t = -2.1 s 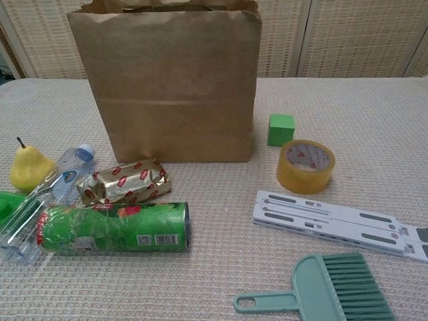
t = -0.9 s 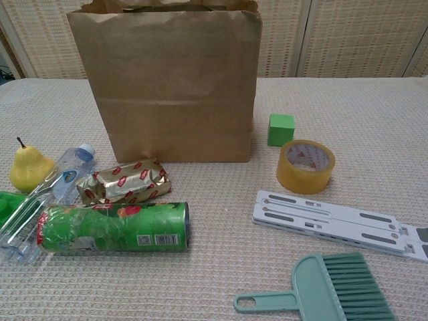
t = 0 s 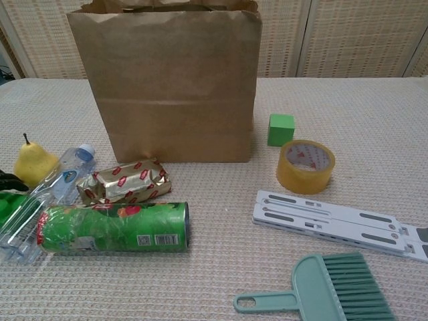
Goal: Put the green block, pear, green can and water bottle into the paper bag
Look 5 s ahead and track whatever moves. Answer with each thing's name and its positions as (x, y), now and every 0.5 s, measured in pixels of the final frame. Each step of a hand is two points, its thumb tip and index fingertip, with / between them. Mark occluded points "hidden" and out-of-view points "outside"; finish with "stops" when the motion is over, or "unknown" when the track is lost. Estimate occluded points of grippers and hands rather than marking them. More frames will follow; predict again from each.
green toy block: (11, 209) (8, 211) (3, 154) hidden hidden hidden (189, 1) hidden hidden hidden hidden
left robot hand: (0, 234)/(28, 189) (0, 226)/(23, 196) outside outside outside (152, 5)/(154, 7) (172, 9)/(195, 1) outside outside (37, 159)/(72, 102) (64, 158)/(102, 118)

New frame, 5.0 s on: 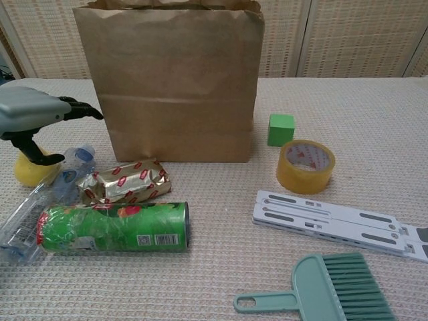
yellow pear: (35, 166) (35, 166) (35, 166) (35, 167) (31, 169) (7, 66) hidden hidden (148, 7) hidden hidden
left robot hand: (64, 158)/(102, 118) (44, 159)/(83, 121) (25, 171)/(64, 132) (27, 183)/(65, 146) (23, 185)/(54, 159) (1, 82)/(12, 47) outside outside (141, 18)/(156, 0) (111, 3)/(136, 0) outside

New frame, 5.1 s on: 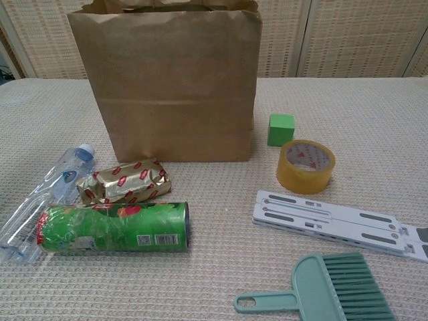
green chip can: (114, 227) (114, 227) (114, 227) (114, 227) (114, 227) (108, 228) (93, 235) (90, 225) (89, 202) (92, 82) (45, 48)
gold foil snack pack: (124, 183) (124, 183) (124, 183) (124, 183) (124, 183) (118, 185) (107, 192) (104, 194) (104, 189) (110, 112) (59, 80)
clear water bottle: (46, 205) (46, 205) (46, 205) (46, 205) (46, 205) (40, 203) (32, 202) (30, 201) (28, 201) stops
left robot hand: outside outside (10, 213)/(52, 145) (48, 266)/(114, 195) (94, 253)/(151, 192) (92, 249)/(142, 199) (75, 256)/(127, 208) (72, 246)/(123, 196) (75, 225)/(122, 172) (86, 103)/(109, 43) (33, 69)/(59, 9)

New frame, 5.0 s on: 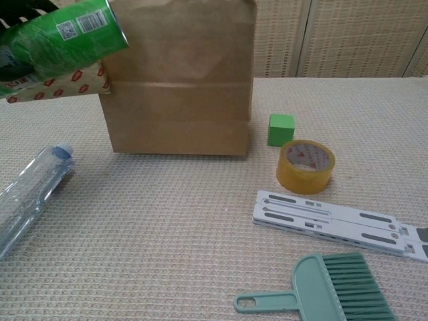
green chip can: (45, 48) (17, 28) (4, 3) hidden (162, 3) (185, 5) (171, 2) hidden hidden (165, 4) (181, 4)
gold foil snack pack: (59, 80) (30, 52) (48, 10) (78, 1) hidden hidden hidden hidden hidden hidden (135, 5)
left robot hand: (33, 69)/(59, 9) (0, 72)/(20, 8) outside outside outside outside outside outside outside (173, 2)/(186, 0) outside

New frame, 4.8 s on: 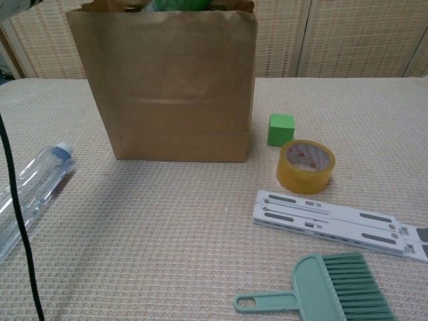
clear water bottle: (26, 199) (26, 199) (26, 199) (26, 199) (26, 199) (26, 199) (26, 199) (21, 195) (7, 178) hidden hidden
left robot hand: outside outside outside (0, 114)/(25, 56) (0, 167)/(51, 133) (0, 208)/(66, 185) (0, 225)/(63, 206) (0, 231)/(51, 214) (0, 227)/(14, 212) outside outside

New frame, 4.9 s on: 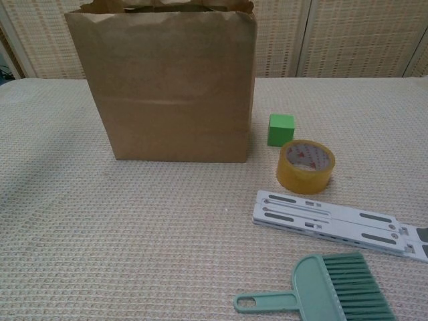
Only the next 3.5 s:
clear water bottle: hidden hidden (171, 7) (178, 12) (176, 11) hidden hidden hidden
left robot hand: outside outside (174, 1)/(193, 0) (187, 8)/(195, 1) (184, 5)/(196, 0) (172, 34)/(155, 6) outside outside

